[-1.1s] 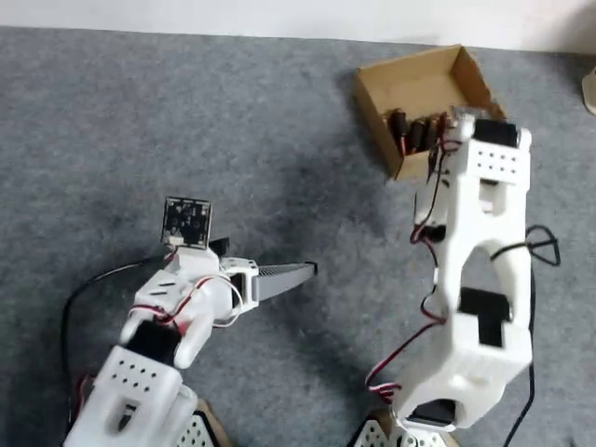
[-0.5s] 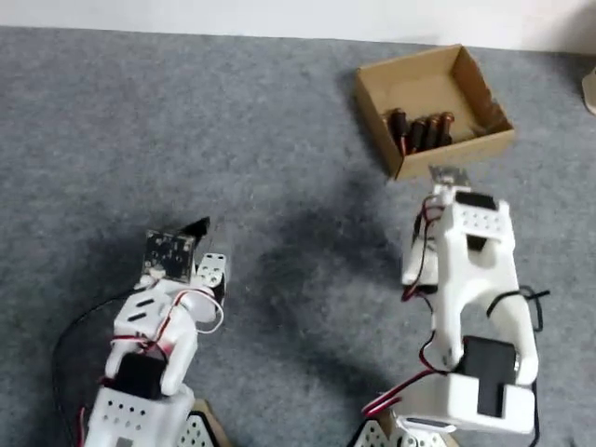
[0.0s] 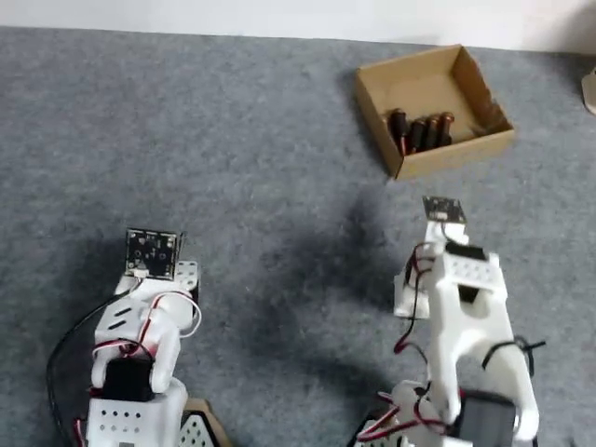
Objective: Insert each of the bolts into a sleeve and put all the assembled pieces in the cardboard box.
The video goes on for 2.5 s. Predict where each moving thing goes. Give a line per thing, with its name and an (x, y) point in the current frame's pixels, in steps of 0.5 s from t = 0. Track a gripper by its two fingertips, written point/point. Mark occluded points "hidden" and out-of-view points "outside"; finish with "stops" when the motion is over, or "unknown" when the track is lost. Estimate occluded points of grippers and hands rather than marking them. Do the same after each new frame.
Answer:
left gripper: (184, 234)/(165, 237) (180, 249)/(165, 248) (172, 256)/(163, 255) (155, 260)/(147, 260) (159, 262)/(152, 261) (159, 262)/(152, 261)
right gripper: (431, 223)/(444, 222) (433, 240)/(443, 239) (436, 252)/(445, 253) (441, 262)/(449, 262) (444, 270)/(453, 271) (445, 271)/(453, 272)

